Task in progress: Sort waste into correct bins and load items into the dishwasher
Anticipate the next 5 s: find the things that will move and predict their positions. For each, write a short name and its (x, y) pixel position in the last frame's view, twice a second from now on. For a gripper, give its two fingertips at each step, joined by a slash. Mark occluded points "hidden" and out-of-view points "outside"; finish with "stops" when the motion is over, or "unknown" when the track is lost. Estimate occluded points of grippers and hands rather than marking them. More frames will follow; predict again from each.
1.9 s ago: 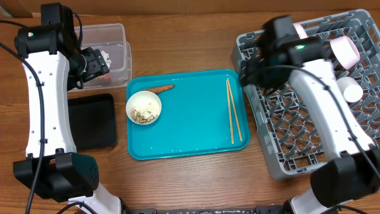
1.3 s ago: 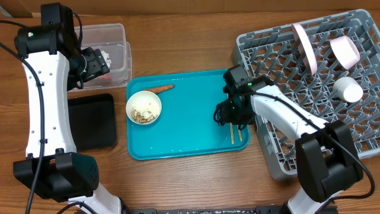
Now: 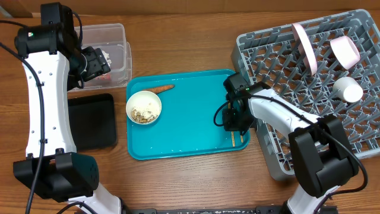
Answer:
wooden chopstick: (230, 114) (244, 80) (273, 80) hidden hidden hidden hidden hidden hidden hidden hidden
wooden chopstick: (237, 111) (237, 111) (237, 111) (237, 111) (237, 111) (237, 111) (237, 111) (233, 110) (233, 112) (230, 84) (252, 91)
robot's right gripper: (232, 128)/(233, 128) (253, 91)/(253, 91) (277, 105)/(277, 105) (271, 114)/(279, 111) (227, 85)/(242, 78) (214, 111)/(237, 101) (218, 113)/(243, 108) (226, 122)/(240, 120) (233, 121)/(233, 121) (234, 96)/(234, 96) (274, 93)/(274, 93)

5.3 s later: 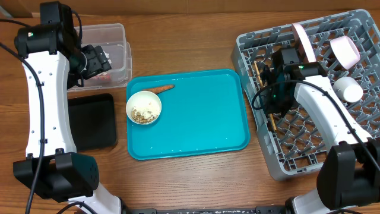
white bowl: (144, 108) (144, 108) (144, 108) (144, 108) (144, 108) (144, 108) (144, 108) (135, 109) (110, 113) (95, 112) (96, 106)
rice and peanut scraps: (144, 114) (144, 114) (144, 114) (144, 114) (144, 114) (144, 114) (145, 114) (136, 115) (110, 119) (95, 119) (94, 119)
robot's left gripper: (80, 82)/(106, 69) (81, 83)/(108, 70) (123, 81)/(151, 73) (154, 102)/(178, 97) (157, 108)/(174, 105) (158, 108)/(170, 105) (163, 110)/(163, 110) (150, 100)/(150, 100) (124, 108)/(124, 108) (106, 105)/(106, 105) (104, 99)/(104, 99)
robot's right gripper: (269, 108)/(270, 108) (265, 88)/(276, 86) (254, 85)/(281, 82) (261, 84)/(289, 83) stops

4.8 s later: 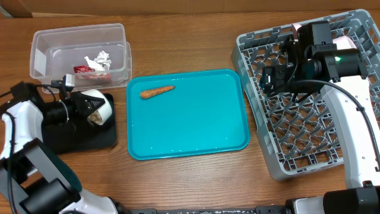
white bowl: (96, 107) (97, 105) (87, 103) (99, 100) (111, 96) (123, 93) (153, 98) (182, 103) (195, 107) (198, 110) (216, 89)
rice and peanut scraps: (94, 117) (94, 122) stops
robot's left gripper: (105, 101)/(105, 101) (100, 100)/(100, 100) (85, 96)/(85, 96) (83, 96)/(83, 96) (98, 103)/(98, 103) (129, 91)/(129, 91) (191, 111)/(191, 111) (179, 99)/(198, 102) (114, 92)/(135, 83) (109, 95)/(131, 85) (109, 95)/(131, 85)
robot's right gripper: (262, 84)/(291, 84) (262, 84)/(291, 84) (262, 84)/(291, 84) (262, 84)/(291, 84) (262, 83)/(291, 83) (262, 83)/(291, 82) (261, 83)/(292, 82) (255, 76)/(285, 75) (212, 95)/(233, 90) (209, 109)/(218, 107) (223, 103)/(223, 103)

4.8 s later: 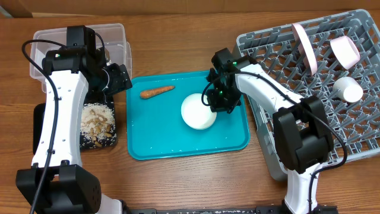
white bowl: (199, 111) (243, 55) (319, 61) (318, 75) (316, 75) (287, 77) (298, 79) (292, 87) hidden hidden (283, 99)
pink plate: (305, 49) hidden (310, 44) (321, 45) stops
robot's left gripper: (109, 95)/(131, 85) (109, 94)/(131, 84) (108, 93)/(131, 82) (108, 92)/(131, 82) (107, 92)/(131, 82) (107, 92)/(131, 82) (107, 92)/(131, 82) (107, 92)/(131, 82) (106, 93)/(132, 82) (112, 105)/(135, 95) (98, 140)/(112, 129)
robot's right gripper: (215, 112)/(215, 112) (267, 55)/(267, 55) (332, 77)/(332, 77) (329, 93)/(329, 93) (323, 93)/(323, 94) (299, 92)/(299, 92) (321, 90)/(321, 90) (283, 97)/(302, 103) (270, 75)/(301, 86) (232, 80)/(242, 79) (258, 77)/(262, 77)

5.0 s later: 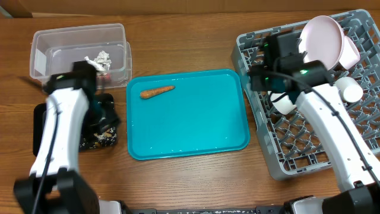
rice and peanut scraps: (95, 124) (95, 124) (95, 123) (95, 117) (97, 109) (97, 106) stops
black tray: (75, 125) (75, 125) (74, 123) (75, 117) (77, 108) (77, 104) stops
robot's left gripper: (98, 140)/(112, 129) (66, 156)/(66, 155) (60, 160)/(60, 159) (66, 148)/(66, 147) (78, 139)/(78, 139) (80, 136)/(80, 136) (81, 124)/(89, 112) (131, 86)/(157, 88) (138, 84)/(163, 92) (146, 94)/(163, 100) (154, 103)/(158, 104)
robot's right gripper: (258, 77)/(262, 77) (267, 76)/(270, 76) (267, 77)/(270, 77) (267, 79)/(270, 79) (267, 80)/(270, 80) (267, 81)/(270, 81) (258, 81)/(280, 82) stops

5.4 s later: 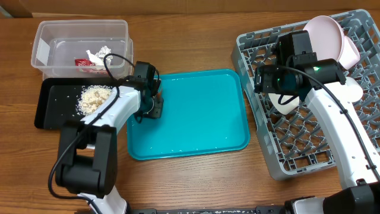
carrot: (148, 96) hidden hidden hidden hidden (67, 114) stops
teal tray: (188, 114) (188, 114) (188, 114) (188, 114) (188, 114) (188, 114) (188, 114) (188, 114) (188, 114) (186, 108) (185, 103)
robot's left gripper: (149, 114)/(154, 114) (105, 108)/(110, 105) (89, 72)/(95, 70) (64, 111)/(67, 106) (67, 121)/(70, 117) (68, 126)/(79, 111) (91, 106)/(105, 94) (150, 155)/(150, 155) (159, 168)/(159, 168) (155, 149)/(158, 149) (156, 143)/(157, 142)
robot's right gripper: (257, 83)/(282, 84) (257, 82)/(282, 84) (257, 82)/(282, 84) (256, 82)/(282, 84) (257, 83)/(282, 84) (256, 83)/(283, 85) (257, 85)/(272, 86) (257, 86)/(272, 87) (257, 86)/(272, 87) (257, 86)/(272, 87) (253, 86)/(278, 87)

